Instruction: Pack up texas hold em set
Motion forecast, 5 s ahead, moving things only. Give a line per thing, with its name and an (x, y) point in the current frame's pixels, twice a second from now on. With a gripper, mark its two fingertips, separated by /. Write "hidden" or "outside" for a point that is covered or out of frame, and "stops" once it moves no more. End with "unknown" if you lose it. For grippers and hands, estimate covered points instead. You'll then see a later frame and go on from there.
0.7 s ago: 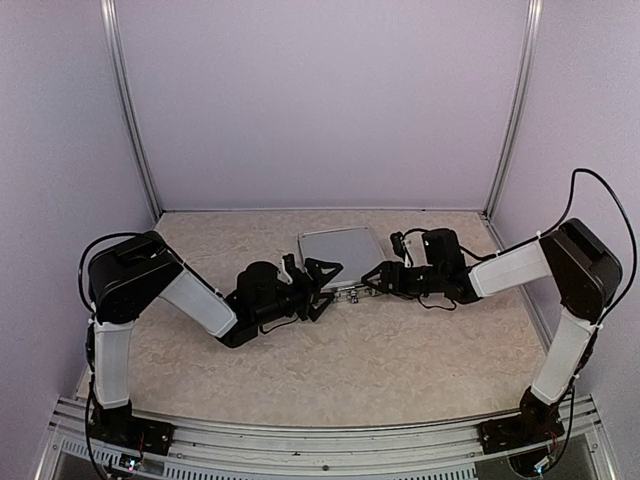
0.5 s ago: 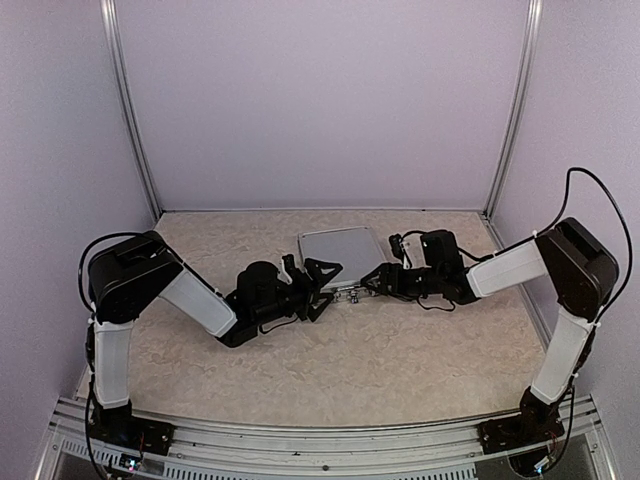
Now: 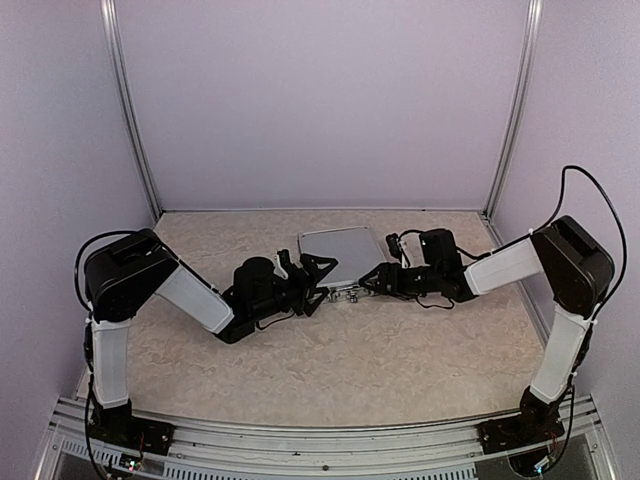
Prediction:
robot's left gripper: (328, 289)/(336, 261) (329, 289)/(337, 261) (344, 288)/(352, 261) (339, 303)/(348, 277) (331, 307)/(339, 281) (330, 302)/(338, 275) (330, 302)/(338, 275) (327, 300)/(334, 272) (322, 296)/(328, 268) (316, 290)/(320, 261) (291, 261)/(298, 232)
robot's right gripper: (359, 282)/(374, 287) (365, 293)/(378, 296) (361, 287)/(374, 291) (350, 286)/(361, 292) (344, 281)/(354, 288) (343, 285)/(353, 291) (341, 289)/(352, 296) (339, 293)/(353, 298) (334, 300)/(352, 299) (341, 284)/(360, 282) (375, 252)/(396, 256)

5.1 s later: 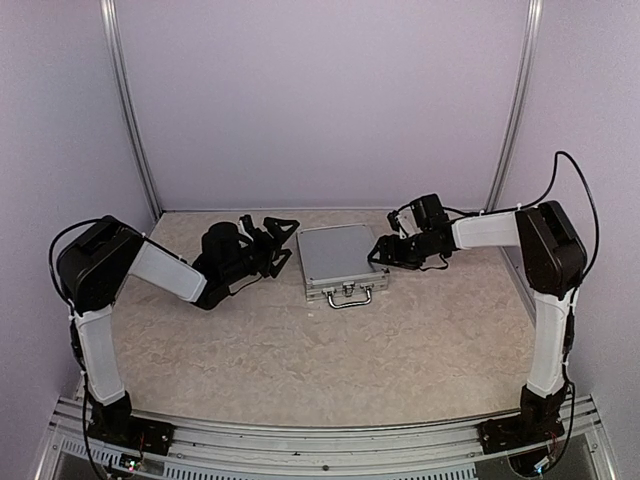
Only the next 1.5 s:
robot's left gripper: (290, 251)/(298, 223) (293, 274)/(305, 249) (292, 277)/(304, 251) (264, 261)/(283, 239)
robot's right gripper: (370, 257)/(389, 261) (361, 264)/(378, 268) (355, 273)/(373, 277) (397, 258)/(425, 255)

